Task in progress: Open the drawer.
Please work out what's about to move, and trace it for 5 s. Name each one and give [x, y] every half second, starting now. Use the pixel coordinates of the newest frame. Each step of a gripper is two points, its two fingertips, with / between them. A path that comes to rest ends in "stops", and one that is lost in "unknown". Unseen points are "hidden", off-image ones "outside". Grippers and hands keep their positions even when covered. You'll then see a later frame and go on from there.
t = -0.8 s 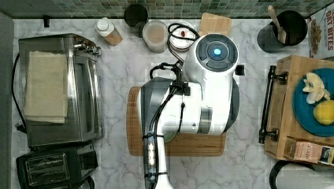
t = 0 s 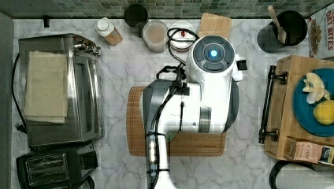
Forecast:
gripper: [209, 93]/[187, 77] [232, 93]/[206, 85] [257, 94]/[232, 89] [281, 105]/[256, 98] [284, 97]/[258, 91] [267, 99]/[243, 95] [265, 104]/[242, 100] [268, 103]/[245, 99] [269, 102]/[246, 98] [266, 103]/[243, 98] [254, 101]/[233, 93]

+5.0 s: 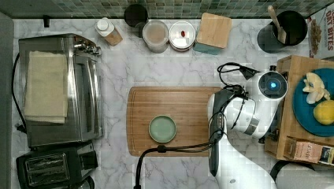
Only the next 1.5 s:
gripper: [254, 101]/[233, 93] [227, 102]/[207, 96] [196, 95]/[175, 91] [187, 97]/[166, 94]

